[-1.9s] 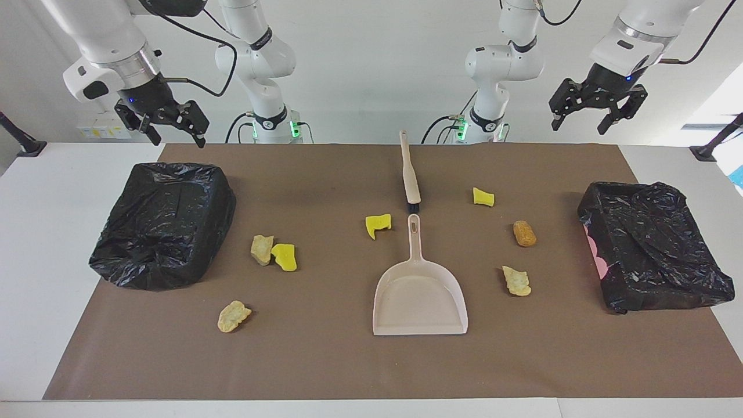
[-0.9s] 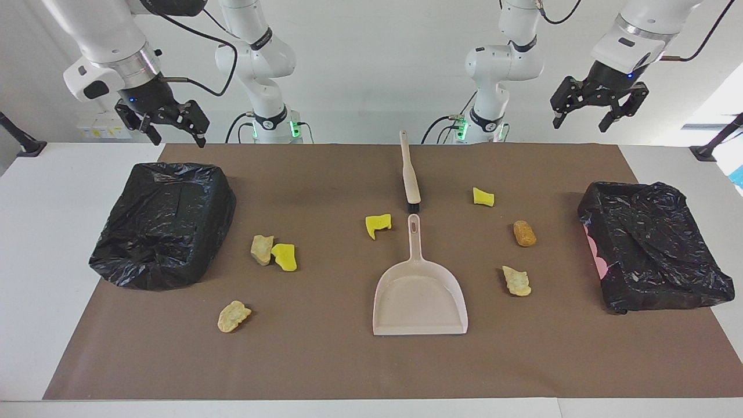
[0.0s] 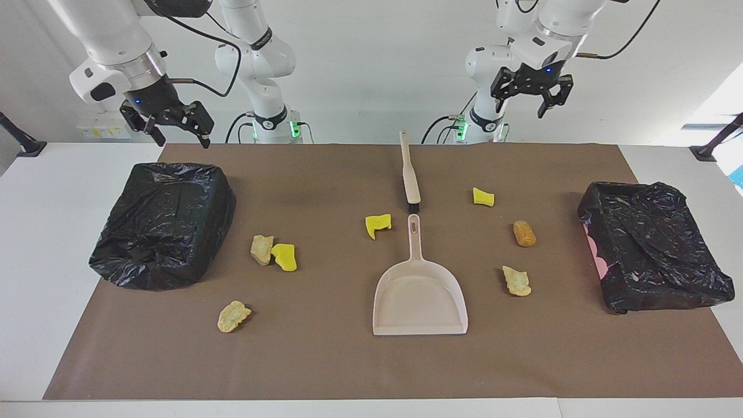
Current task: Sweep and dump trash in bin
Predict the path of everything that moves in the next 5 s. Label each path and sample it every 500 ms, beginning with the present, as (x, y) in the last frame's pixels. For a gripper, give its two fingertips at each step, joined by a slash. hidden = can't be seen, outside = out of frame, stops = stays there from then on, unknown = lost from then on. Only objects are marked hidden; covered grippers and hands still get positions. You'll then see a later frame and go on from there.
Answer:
pink dustpan: (419, 291) (419, 291) (419, 291) (419, 291) (419, 291) (419, 291) (419, 292) (412, 287) (408, 281) (392, 247) (390, 242)
hand brush with black bristles: (410, 176) (410, 176) (410, 176) (410, 176) hidden hidden (471, 176) (497, 159) (490, 166) (469, 198) (472, 216)
small yellow sponge piece: (483, 197) (483, 197) (483, 197) (483, 197) (483, 197) (483, 197) (483, 197) (483, 197) (483, 198) (480, 214) (480, 238)
robot's left gripper: (460, 113)/(494, 117) (411, 136)/(441, 139) (392, 144)/(419, 146) (396, 148)/(416, 149) (402, 149)/(409, 150) (425, 148)/(433, 147) (451, 146)/(458, 142) (460, 147)/(464, 141) (444, 174)/(445, 168) (435, 198)/(435, 191) (436, 214)/(436, 207)
robot's right gripper: (182, 153)/(224, 153) (234, 179)/(275, 178) (312, 195)/(351, 193) (358, 223)/(394, 222) (385, 232)/(418, 233) (392, 241)/(422, 242) (404, 246)/(415, 246) (392, 240)/(403, 238) (362, 230)/(372, 223) (346, 230)/(350, 220) (348, 233)/(350, 224)

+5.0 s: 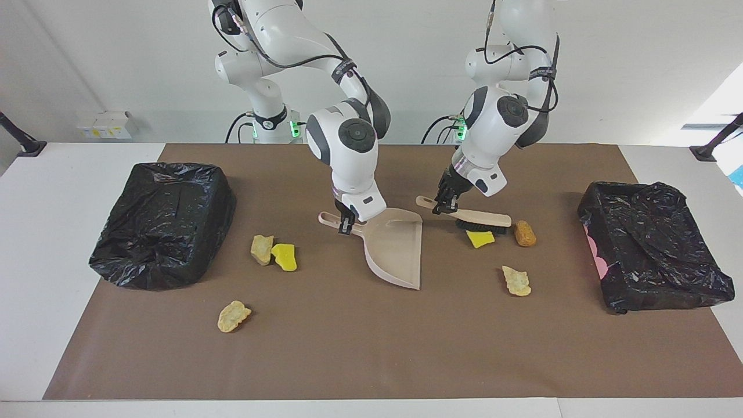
pink dustpan: (390, 243) (394, 238) (396, 230) (397, 228) stops
hand brush with black bristles: (471, 216) (496, 219) (526, 227) (540, 224) (544, 223) (529, 226) (478, 229) (432, 220) (448, 227) (516, 260) (541, 274)
small yellow sponge piece: (479, 238) (487, 241) (503, 243) (505, 243) (505, 243) (497, 244) (447, 246) (398, 235) stops
orange-brown nugget: (525, 233) (525, 233) (525, 233) (525, 233) (523, 234) (513, 236) (462, 233) (414, 222) (403, 218) stops
robot's left gripper: (436, 214)/(436, 206) (456, 210)/(458, 202) (489, 205)/(494, 199) (519, 195)/(527, 192) (519, 191)/(527, 189) (496, 200)/(505, 199) (460, 194)/(469, 196) (427, 184)/(436, 187) (447, 192)/(456, 194) (522, 224)/(532, 227) (560, 245)/(570, 249)

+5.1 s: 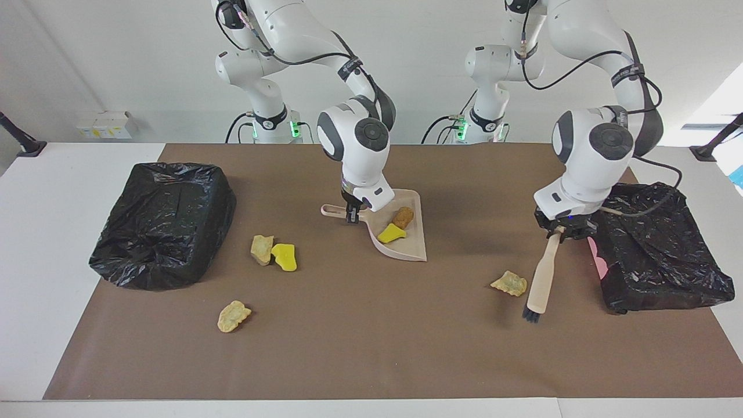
pink dustpan: (392, 224) (392, 224) (392, 224) (392, 224) (391, 226) (384, 228) (370, 228) (348, 229) (284, 229) (173, 214) (131, 200)
hand brush with black bristles: (543, 275) (522, 262) (479, 244) (450, 231) (425, 218) (441, 214) (446, 209) (442, 202) (414, 185) (405, 177) (404, 176)
small yellow sponge piece: (392, 233) (392, 233) (392, 233) (391, 233) (384, 234) (377, 236) (363, 237) (341, 238) (275, 240) (163, 226) (120, 208)
orange-brown nugget: (403, 218) (403, 218) (403, 218) (402, 218) (400, 218) (395, 220) (382, 220) (361, 220) (299, 219) (190, 207) (150, 192)
ridged croissant piece: (510, 283) (491, 273) (454, 253) (428, 241) (401, 234) (397, 241) (384, 242) (363, 243) (297, 244) (186, 230) (144, 216)
robot's left gripper: (559, 244)/(569, 249) (535, 228)/(543, 233) (486, 208)/(493, 212) (450, 196)/(457, 200) (433, 185)/(441, 188) (448, 177)/(457, 179) (445, 172)/(454, 172) (414, 161)/(422, 161) (397, 148)/(404, 148) stops
robot's right gripper: (349, 221)/(350, 212) (349, 221)/(350, 212) (348, 222)/(349, 213) (348, 222)/(349, 212) (347, 222)/(348, 213) (339, 224)/(340, 215) (315, 226)/(317, 216) (258, 230)/(260, 219) (185, 225)/(189, 214) (109, 211)/(113, 200) (50, 182)/(56, 171)

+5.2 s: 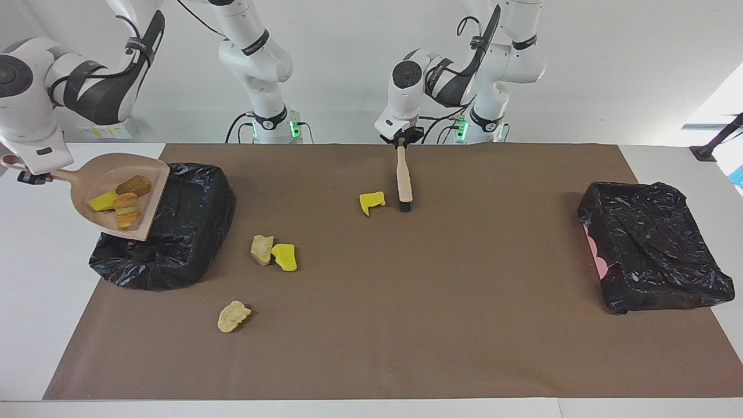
pink dustpan: (114, 194) (126, 193) (122, 187) (115, 175) (140, 177) (206, 199) (271, 223) (317, 241) (349, 252) (376, 264) (396, 280)
small yellow sponge piece: (103, 201) (128, 206) (133, 204) (144, 203) stops
orange-brown nugget: (134, 186) (154, 193) (169, 202) (190, 211) (190, 211) hidden (190, 211) stops
ridged croissant piece: (127, 210) (150, 219) (162, 230) (173, 244) stops
robot's left gripper: (395, 148)/(404, 148) (386, 147)/(413, 147) (411, 162)/(443, 163) (483, 152)/(520, 158) (548, 128)/(592, 134) (558, 131)/(602, 137) (564, 123)/(608, 128) (563, 123)/(608, 128) (571, 124)/(615, 127) stops
robot's right gripper: (53, 176)/(59, 165) (42, 161)/(50, 151) (56, 155)/(63, 145) (36, 136)/(44, 126) (75, 154)/(82, 144) (147, 182)/(152, 172) (222, 206)/(228, 197) (289, 214)/(298, 206) (326, 207)/(338, 204) (370, 216)/(381, 215) (392, 236)/(405, 236)

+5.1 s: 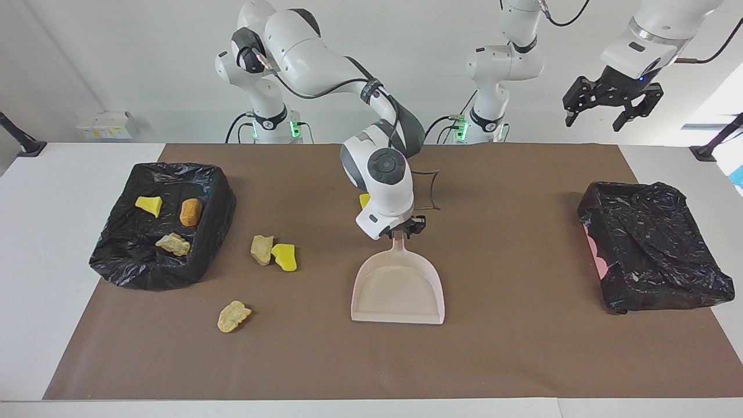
pink dustpan: (398, 282) (398, 282) (398, 282) (398, 282) (398, 282) (398, 282) (399, 282) (402, 284) (414, 270) (437, 241) (435, 235)
hand brush with black bristles: hidden hidden (401, 175) (401, 175) (401, 175) (401, 175) hidden (393, 175) (360, 187) (301, 215) (266, 240)
notched yellow and green sponge piece: (371, 202) (371, 202) (371, 202) (371, 202) (371, 202) (371, 202) (371, 202) (371, 202) (354, 207) (324, 219) (319, 219)
robot's left gripper: (571, 123)/(615, 127) (571, 123)/(615, 127) (549, 132)/(593, 139) (488, 172)/(528, 179) (427, 204)/(463, 207) (388, 232)/(420, 232) (386, 234)/(411, 234) (398, 237)/(409, 237) (427, 216)/(438, 219) (478, 196)/(487, 203) (457, 201)/(464, 209)
robot's right gripper: (392, 236)/(407, 236) (372, 214)/(406, 214) (370, 178)/(402, 177) (375, 166)/(404, 167) (383, 155)/(409, 156) (389, 155)/(404, 155) (394, 157)/(402, 157) (383, 154)/(391, 155) (346, 161)/(354, 162) (296, 190)/(305, 191) (248, 215)/(258, 215)

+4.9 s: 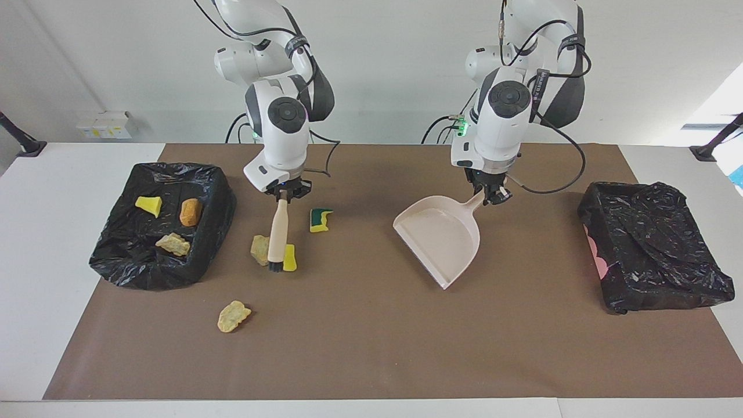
pink dustpan: (441, 235) (412, 234) (408, 232) (407, 232) (405, 229) stops
hand brush with black bristles: (279, 230) (221, 278) (219, 302) (251, 290) (313, 264) (344, 244) (329, 236) (307, 230) (259, 233) (249, 226) (274, 226)
pale bread chunk: (262, 248) (262, 248) (262, 248) (262, 248) (262, 248) (262, 248) (262, 248) (262, 248) (262, 248) (270, 248) (291, 245)
rounded yellow sponge piece: (284, 257) (284, 257) (284, 257) (286, 255) (295, 249) (296, 248) (296, 248) (296, 248) (296, 248) (300, 248) (312, 245)
oval pastry piece: (233, 316) (233, 316) (230, 311) (261, 297) (324, 269) (355, 247) (391, 235) (421, 224) stops
robot's left gripper: (465, 200)/(472, 207) (450, 204)/(456, 212) (449, 206)/(454, 214) (448, 203)/(453, 211) (447, 206)/(451, 214) stops
robot's right gripper: (259, 210)/(268, 211) (213, 243)/(223, 243) (213, 266)/(222, 265) (268, 246)/(277, 244) (307, 228)/(315, 224) (345, 204)/(352, 199) (353, 194)/(361, 190) (288, 199)/(296, 196) (232, 202)/(241, 201) (241, 200)/(250, 199) (290, 197)/(298, 197)

